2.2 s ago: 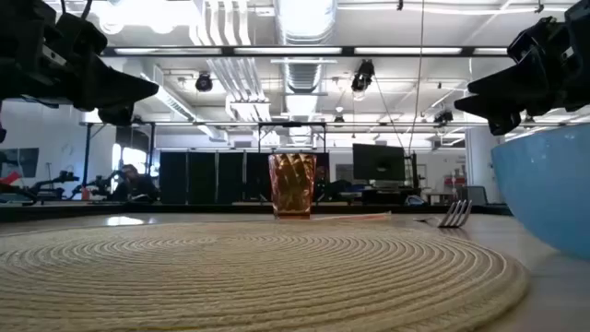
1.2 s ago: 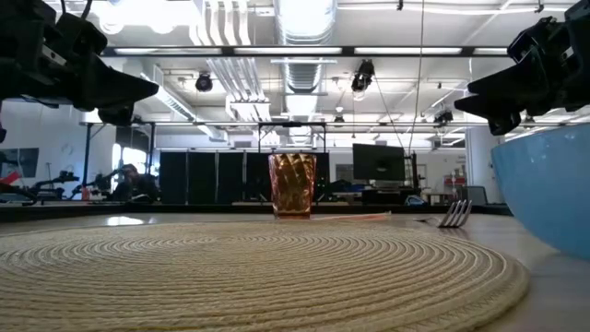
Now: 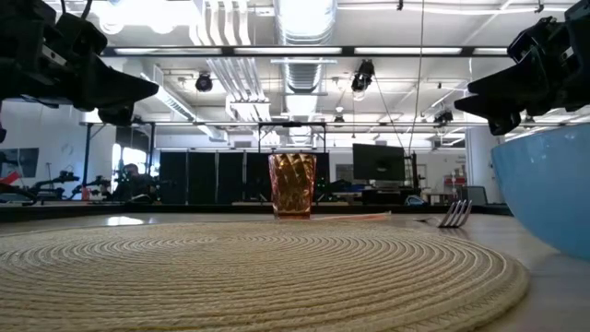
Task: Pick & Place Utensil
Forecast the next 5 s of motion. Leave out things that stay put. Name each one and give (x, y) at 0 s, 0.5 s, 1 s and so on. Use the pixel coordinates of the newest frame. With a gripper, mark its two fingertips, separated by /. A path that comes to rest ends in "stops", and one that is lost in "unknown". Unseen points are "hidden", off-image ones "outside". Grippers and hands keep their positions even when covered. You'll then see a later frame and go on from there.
robot's left gripper: (153, 95)/(153, 94) (154, 95)/(154, 95) (154, 96)/(154, 96) (155, 93)/(155, 93) (158, 89)/(156, 87) (164, 102)/(163, 97) (165, 100)/(163, 94) (167, 81)/(165, 72) (168, 59)/(166, 47) stops
robot's right gripper: (467, 92)/(455, 107) (467, 92)/(455, 107) (467, 92)/(455, 107) (467, 92)/(455, 107) (467, 92)/(455, 107) (467, 92)/(455, 107) (467, 91)/(455, 108) (467, 91)/(455, 107) (464, 65)/(452, 84) (467, 33)/(453, 57) (455, 16)/(449, 41)

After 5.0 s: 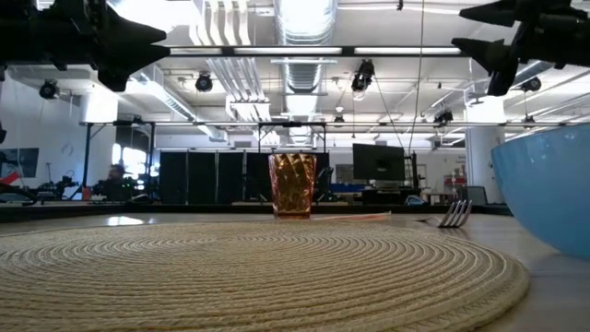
amber textured cup: (292, 185) (292, 185) (292, 185) (292, 185) (292, 185) (292, 185) (292, 185) (292, 185) (295, 185) (300, 181) (302, 170)
robot's left gripper: (169, 56)/(168, 44) (171, 59)/(169, 48) (171, 61)/(169, 49) (171, 57)/(170, 46) (171, 58)/(170, 48) (170, 76)/(169, 66) (170, 75)/(169, 66) (171, 66)/(170, 58) stops
robot's right gripper: (455, 16)/(449, 41) (422, 19)/(426, 37) (406, 38)/(417, 51) (389, 66)/(404, 72) (361, 95)/(375, 101) (343, 127)/(357, 131) (320, 138)/(334, 144) (310, 144)/(325, 150) (306, 161)/(322, 166) (310, 173)/(317, 175) (310, 159)/(310, 159)

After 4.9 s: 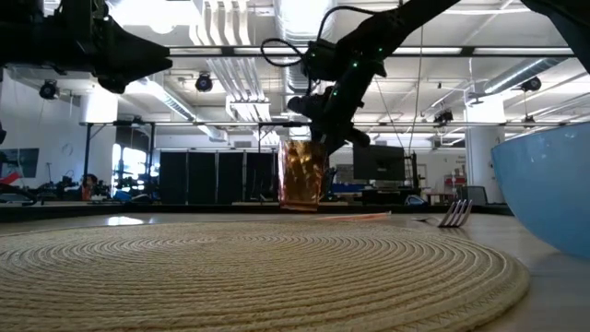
amber textured cup: (301, 174) (302, 154) (298, 133) (277, 104) (270, 91) (265, 91) (263, 136) (260, 163) (267, 170) (274, 172) (274, 172)
robot's left gripper: (171, 68)/(170, 61) (172, 64)/(170, 58) (174, 72)/(173, 64) (169, 86)/(170, 79) (169, 86)/(170, 79) (169, 86)/(170, 79) (169, 86)/(170, 79) (169, 86)/(170, 79) (170, 76)/(172, 69) (170, 77)/(172, 69) (174, 83)/(176, 73)
robot's right gripper: (310, 164)/(311, 164) (313, 138)/(314, 138) (306, 129)/(306, 129) (285, 101)/(285, 102) (268, 52)/(269, 53) (272, 85)/(272, 85) (265, 125)/(265, 125) (260, 142)/(260, 142) (271, 148)/(271, 149) (270, 148)/(273, 150) (274, 121)/(279, 127)

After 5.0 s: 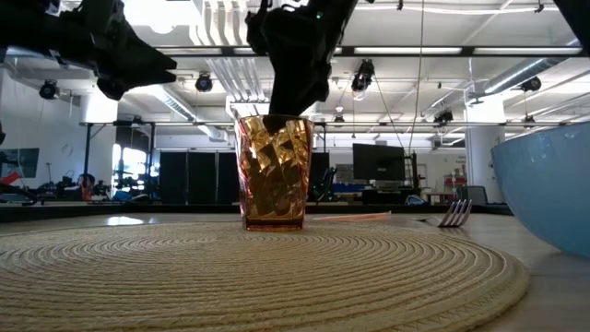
amber textured cup: (274, 172) (274, 172) (274, 172) (274, 172) (274, 172) (274, 172) (274, 172) (274, 172) (267, 169) (252, 162) (232, 135)
robot's left gripper: (174, 83)/(176, 73) (195, 87)/(199, 78) (221, 79)/(227, 71) (236, 68)/(244, 56) (247, 72)/(255, 61) (252, 106)/(260, 94) (255, 124)/(262, 114) (256, 131)/(262, 121) (249, 150)/(255, 143) (251, 146)/(251, 146) (235, 120)/(235, 119)
robot's right gripper: (274, 121)/(279, 127) (292, 72)/(295, 80) (329, 69)/(329, 74) (374, 78)/(372, 82) (391, 75)/(390, 80) (396, 83)/(395, 88) (394, 82)/(393, 87) (393, 82)/(392, 86) (393, 82)/(392, 86) (392, 82)/(391, 86) (395, 89)/(394, 92)

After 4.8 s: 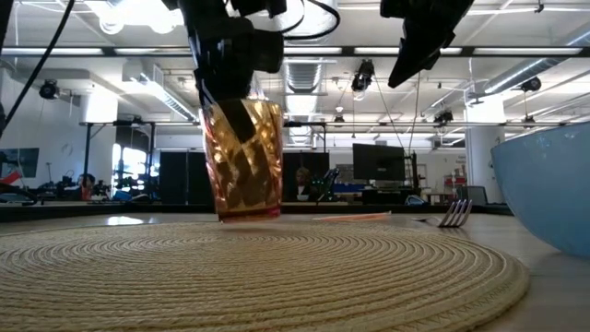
amber textured cup: (243, 159) (216, 99) (183, 103) (148, 132) (111, 167) (107, 172) (104, 175) stops
robot's left gripper: (246, 137)/(246, 137) (218, 88)/(218, 88) (180, 90)/(180, 90) (139, 118)/(139, 118) (115, 144)/(115, 143) (112, 148)/(113, 148) (104, 151)/(105, 150) (104, 151)/(105, 150) (102, 152)/(106, 149) (109, 136)/(113, 132) (129, 104)/(133, 97)
robot's right gripper: (392, 83)/(392, 87) (397, 97)/(397, 100) (393, 94)/(392, 97) (389, 92)/(389, 95) (389, 92)/(389, 95) (389, 92)/(389, 95) (390, 93)/(390, 95) (390, 93)/(390, 96) (390, 92)/(391, 96) (426, 106)/(425, 113) (464, 105)/(462, 113)

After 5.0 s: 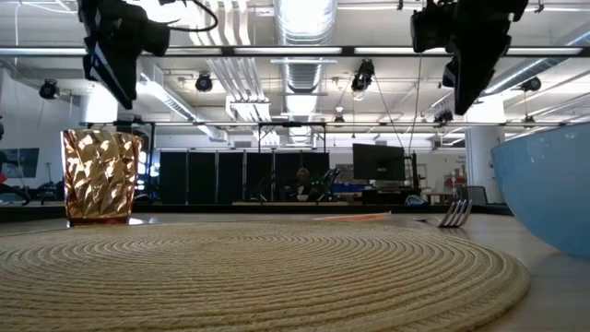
light blue bowl: (566, 188) (566, 188) (566, 188) (566, 188) (566, 187) (566, 186) (564, 182) (562, 176) (560, 170) (474, 102) (366, 18)
robot's left gripper: (129, 104)/(133, 97) (176, 78)/(176, 67) (197, 60)/(194, 45) (190, 72)/(188, 58) (191, 72)/(188, 58) (191, 72)/(188, 58) (191, 72)/(188, 58) (191, 72)/(188, 58) (191, 72)/(188, 58) (190, 72)/(188, 58) (180, 72)/(177, 59)
robot's right gripper: (464, 105)/(462, 113) (508, 116)/(504, 124) (544, 122)/(537, 131) (585, 107)/(570, 121) outside/(576, 158) outside/(576, 165) (578, 160)/(565, 165) (578, 179)/(569, 182) (572, 175)/(571, 175) (496, 107)/(496, 107) (364, 49)/(364, 49)

